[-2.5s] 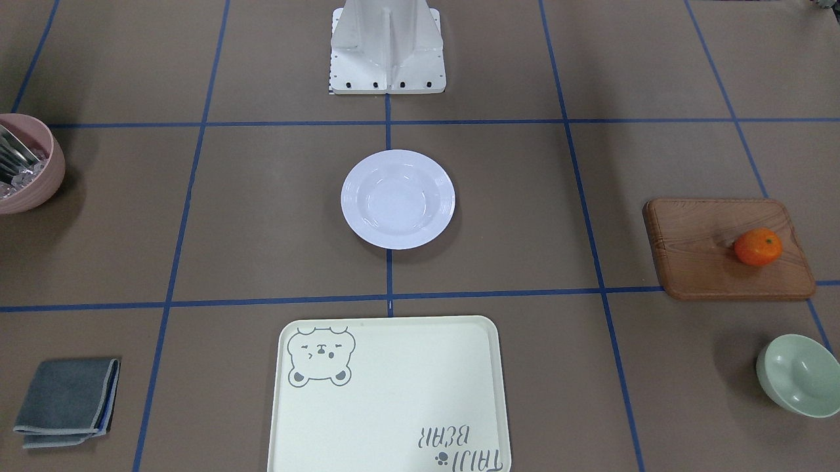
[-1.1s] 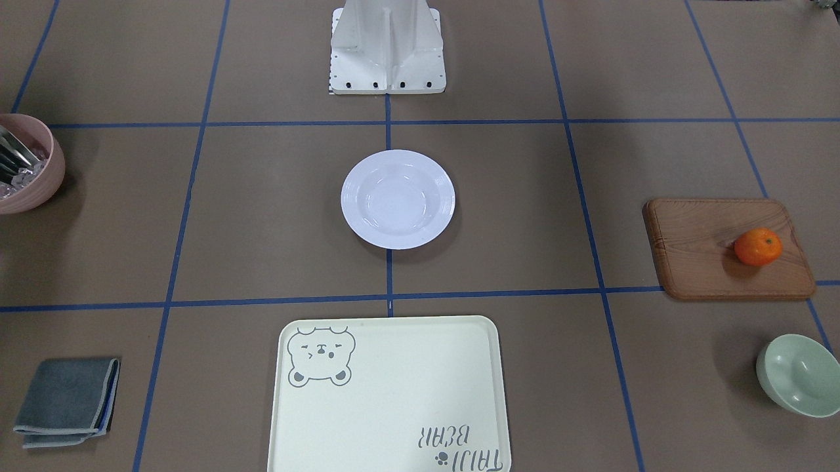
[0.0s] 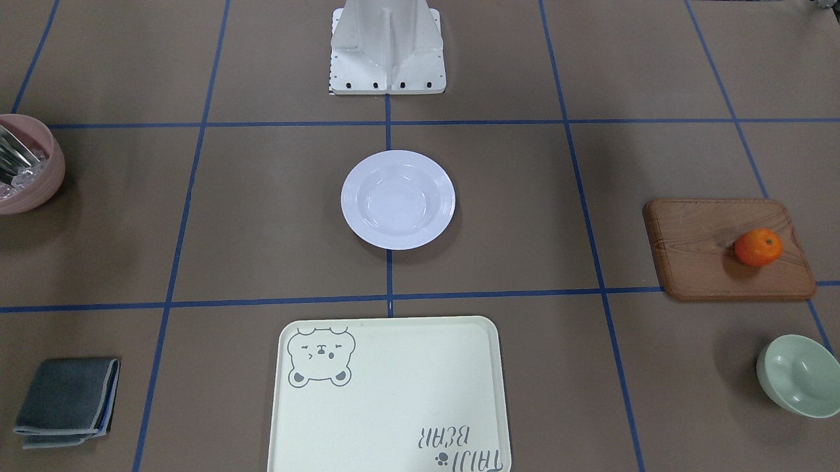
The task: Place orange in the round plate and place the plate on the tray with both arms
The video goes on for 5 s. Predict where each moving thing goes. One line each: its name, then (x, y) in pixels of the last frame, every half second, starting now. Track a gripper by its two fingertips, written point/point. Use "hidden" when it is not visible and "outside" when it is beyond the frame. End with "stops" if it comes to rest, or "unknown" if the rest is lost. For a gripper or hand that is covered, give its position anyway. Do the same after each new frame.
orange: (757, 248) (757, 248) (757, 248) (751, 248) (742, 248) (696, 241) (569, 220) (467, 205) (402, 201) stops
robot's left gripper: outside (827, 238)/(777, 225) (792, 248)/(746, 237) (778, 251)/(734, 240) (761, 254)/(726, 244) (726, 254)/(691, 245) (607, 232)/(571, 228) (468, 199)/(432, 201) (419, 201)/(384, 203) (415, 200)/(380, 202) (433, 206)/(386, 203)
robot's right gripper: outside (86, 215)/(31, 221) (93, 209)/(40, 217) (91, 209)/(38, 216) (91, 209)/(38, 216) (93, 208)/(40, 216) (99, 208)/(48, 217) (107, 209)/(56, 219) (109, 210)/(58, 219) (109, 210)/(59, 219) (130, 210)/(81, 219)

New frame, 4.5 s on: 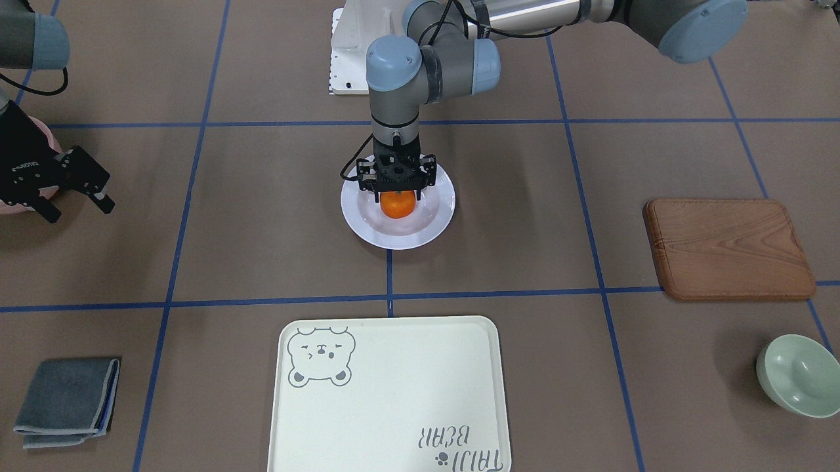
robot's left gripper: (415, 200)/(379, 202) (440, 208)/(393, 204) (609, 257)/(554, 242) (805, 258)/(742, 239) outside outside outside outside stops
robot's right gripper: (110, 210)/(59, 219) (134, 209)/(86, 219) (179, 204)/(139, 211) (227, 202)/(193, 206) (271, 188)/(239, 194) (318, 159)/(291, 165) (353, 153)/(329, 153) (371, 157)/(350, 156) (372, 167)/(359, 167) (371, 180)/(359, 179) (371, 188)/(363, 187)

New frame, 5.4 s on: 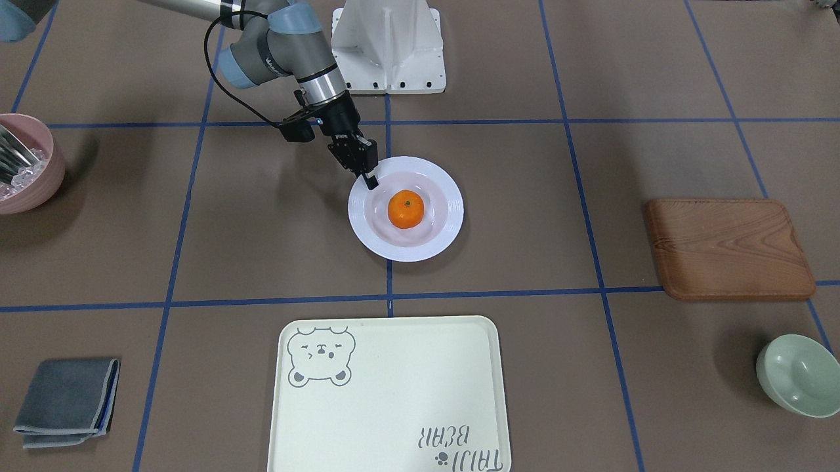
orange: (406, 208) (411, 210) (414, 230) (415, 264) (410, 328) (405, 393) (403, 413) (400, 420) (398, 427) stops
white round plate: (406, 208) (407, 206) (403, 219) (400, 246) (398, 309) (397, 372) (396, 392) (396, 399) (395, 406) stops
robot's right gripper: (374, 188)/(368, 187) (378, 177)/(376, 177) (375, 182)/(374, 182) (361, 202)/(360, 203) (357, 274)/(357, 274) (375, 339)/(375, 338) (381, 368)/(380, 366) (383, 358)/(375, 347) (378, 317)/(352, 303) (296, 290)/(252, 278) (122, 288)/(62, 286)

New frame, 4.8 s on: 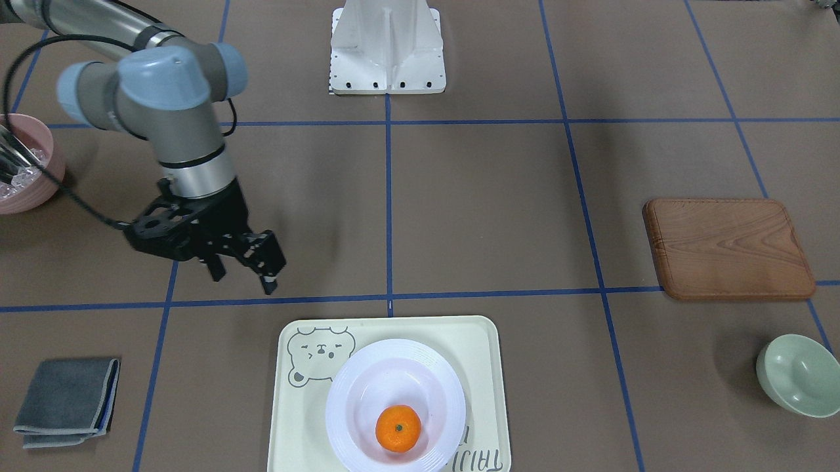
robot's right gripper: (197, 291)/(142, 284) outside outside outside outside outside outside stops

